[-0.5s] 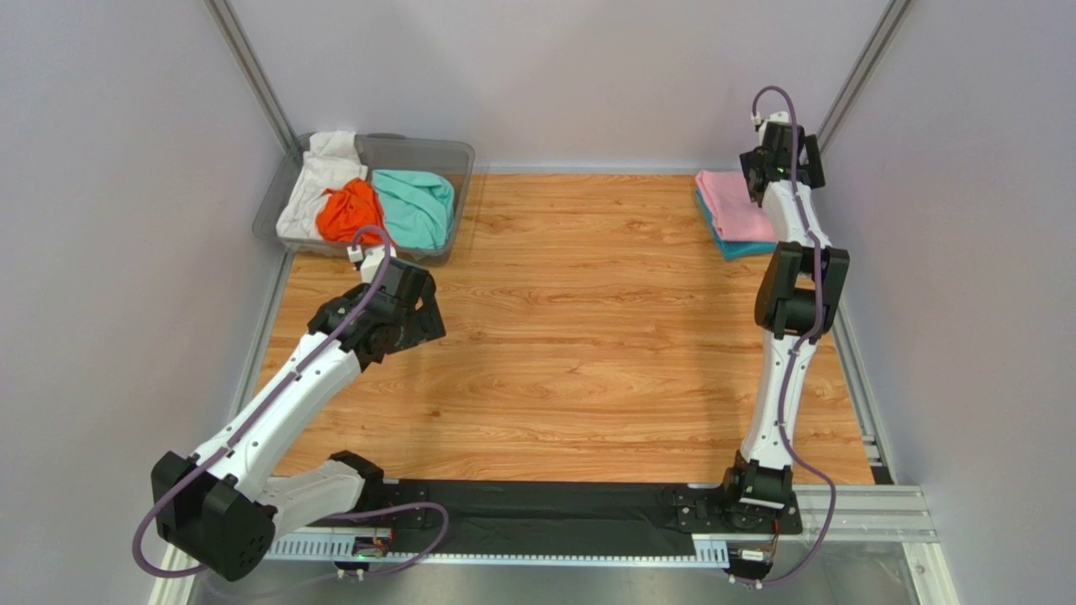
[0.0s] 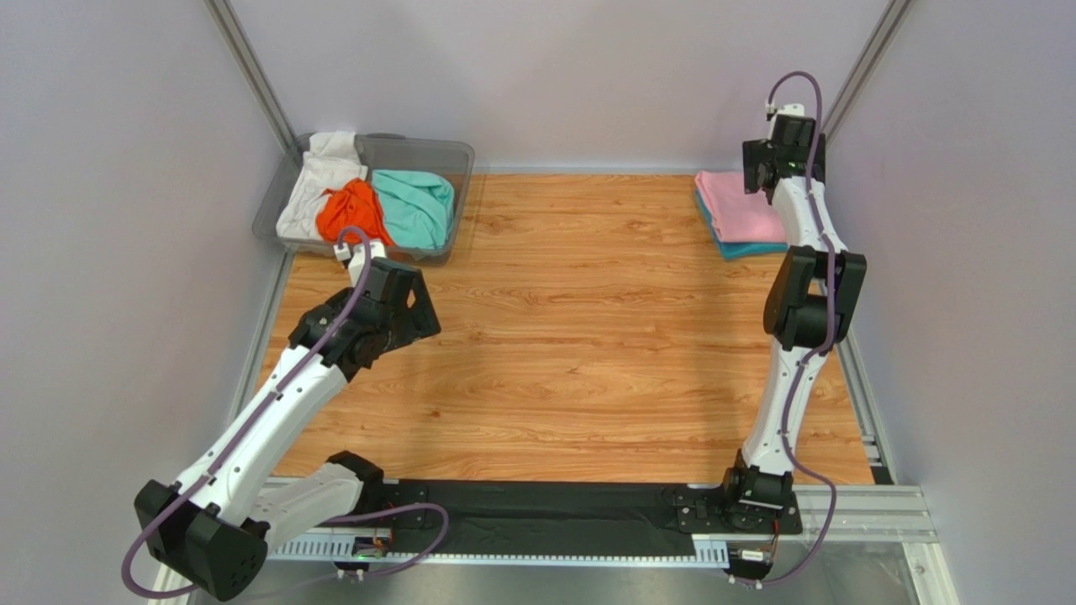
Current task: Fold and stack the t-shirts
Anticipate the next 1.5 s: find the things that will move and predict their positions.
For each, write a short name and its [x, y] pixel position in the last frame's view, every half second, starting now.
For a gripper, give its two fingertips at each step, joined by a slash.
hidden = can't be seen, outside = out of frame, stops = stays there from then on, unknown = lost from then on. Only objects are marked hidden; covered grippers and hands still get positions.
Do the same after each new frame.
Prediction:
robot's right gripper: [766, 185]/[813, 182] [751, 232]/[796, 227] [731, 237]/[776, 238] [778, 191]/[834, 210]

